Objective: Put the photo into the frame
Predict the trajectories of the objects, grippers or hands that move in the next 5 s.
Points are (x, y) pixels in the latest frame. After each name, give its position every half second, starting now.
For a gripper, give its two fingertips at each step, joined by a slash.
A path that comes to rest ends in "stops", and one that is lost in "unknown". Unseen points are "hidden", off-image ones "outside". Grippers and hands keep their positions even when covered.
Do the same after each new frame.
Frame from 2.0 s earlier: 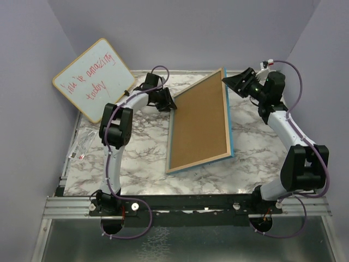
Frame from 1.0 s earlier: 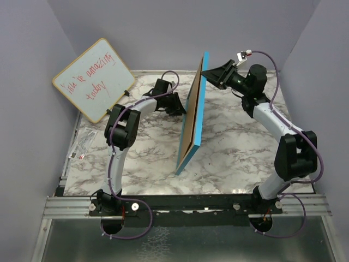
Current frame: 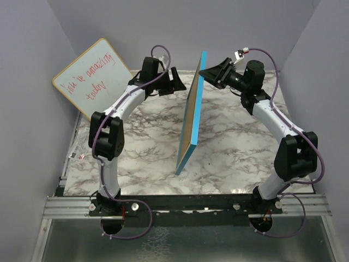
wooden picture frame with blue edges: (192, 115) (189, 115) (188, 115) (188, 115) (188, 115) (191, 115) (194, 115) (196, 116) (186, 133) (181, 136) (181, 136)
brown backing board: (190, 115) (187, 114) (186, 113) (184, 112) (182, 112) (175, 110) (168, 108) (160, 97) (147, 91) (143, 92) (143, 91)
white photo sheet: hidden hidden hidden hidden hidden hidden (194, 116) (195, 117) (186, 132) (181, 136) (181, 136)
robot's left gripper: (174, 92)/(186, 89) (176, 83)/(187, 78) (174, 81)/(182, 74) (179, 87)/(187, 82) (182, 93)/(189, 90) (175, 88)/(178, 88) (165, 82)/(165, 82) (158, 70)/(158, 70) (140, 65)/(140, 65) stops
robot's right gripper: (200, 75)/(203, 79) (196, 74)/(199, 78) (194, 74)/(197, 79) (193, 74)/(196, 79) (195, 75)/(198, 79) (205, 77)/(208, 81) (210, 78)/(215, 83) (213, 80)/(218, 85) (219, 103)/(224, 110) (217, 108)/(220, 115) (214, 103)/(218, 108)

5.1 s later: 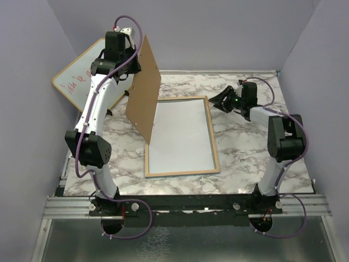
brown backing board: (143, 91) (143, 92) (144, 93) (150, 86) (161, 74) (176, 64) (178, 62) (178, 78) (180, 101) (181, 118) (181, 128)
robot's left gripper: (139, 67)/(139, 67) (140, 69)/(140, 69) (140, 69)/(140, 69) (142, 59)/(142, 59) (151, 49)/(151, 49) (158, 36)/(158, 36) (152, 35)/(152, 35) (148, 62)/(150, 60) (147, 101)/(151, 96) (140, 112)/(150, 105) (139, 122)/(144, 119)
robot's right gripper: (209, 101)/(213, 105) (201, 91)/(205, 94) (200, 98)/(203, 101) (199, 95)/(205, 98) (196, 82)/(202, 87) (203, 78)/(204, 83) (204, 78)/(203, 79) (207, 82)/(207, 82) (205, 97)/(205, 97) (204, 113)/(204, 113) (204, 122)/(204, 122)

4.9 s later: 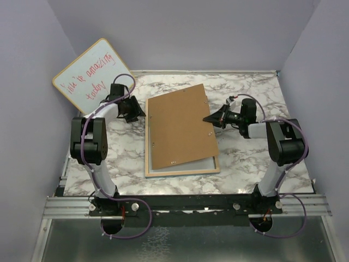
wooden picture frame with blue edges: (181, 136) (181, 136) (181, 135) (183, 135) (184, 134) (184, 134) (184, 134) (184, 134) (184, 134) (185, 134) (188, 134)
brown backing board: (181, 127) (181, 130) (181, 131) (182, 130) (184, 132) (184, 133) (184, 133) (184, 134) (184, 134) (185, 134) (188, 134)
robot's left gripper: (138, 119)/(145, 115) (140, 122)/(145, 119) (142, 121)/(146, 119) (143, 121)/(147, 119) (142, 121)/(150, 116) (143, 121)/(151, 116) (143, 121)/(152, 116) (148, 122)/(156, 116) (144, 124)/(153, 119) (150, 135)/(153, 134) (156, 136)/(158, 135)
robot's right gripper: (204, 120)/(204, 120) (204, 125)/(204, 125) (204, 125)/(204, 125) (202, 124)/(205, 128) (209, 116)/(218, 122) (213, 125)/(218, 128) (213, 130)/(215, 132) (209, 135)/(212, 137) (208, 121)/(213, 124) (182, 127)/(186, 130) (169, 140)/(173, 143)

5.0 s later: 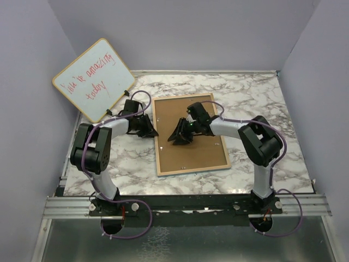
robot's right gripper: (169, 140)/(173, 143) (160, 142)/(163, 145) (158, 143)/(162, 145) (163, 144)/(167, 146) (163, 145)/(167, 147) (159, 144)/(163, 146) (158, 146)/(162, 147) (157, 147)/(160, 147) (159, 146)/(163, 146) (164, 114)/(169, 114) (161, 114)/(163, 115)

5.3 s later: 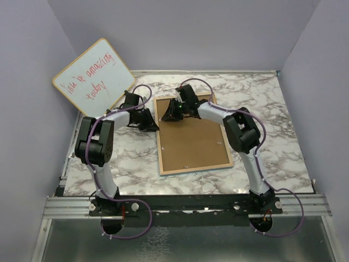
robot's right gripper: (162, 119)/(164, 120) (159, 119)/(162, 120) (158, 118)/(160, 119) (157, 116)/(159, 119) (156, 115)/(158, 118) (156, 118)/(158, 120) (157, 115)/(160, 117) (157, 102)/(160, 102) (159, 111)/(162, 110) (156, 114)/(160, 112) (157, 115)/(161, 113)

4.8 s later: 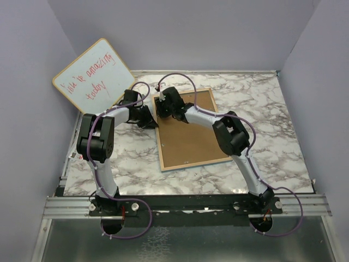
robot's left gripper: (156, 127)/(157, 126) (156, 127)/(157, 126) (156, 127)/(157, 126) (156, 127)/(157, 126) (156, 127)/(157, 126) (156, 127)/(157, 126) (156, 127)/(157, 126) (155, 126)/(157, 125) (153, 126)/(157, 124) (152, 133)/(157, 130) (155, 133)/(157, 132)
robot's right gripper: (156, 114)/(160, 112) (158, 116)/(161, 114) (157, 116)/(160, 114) (157, 116)/(158, 115) (157, 115)/(158, 115) (156, 117)/(159, 117) (156, 117)/(160, 118) (153, 116)/(157, 116) (160, 115)/(167, 116) (177, 138)/(182, 139) (181, 153)/(185, 153)

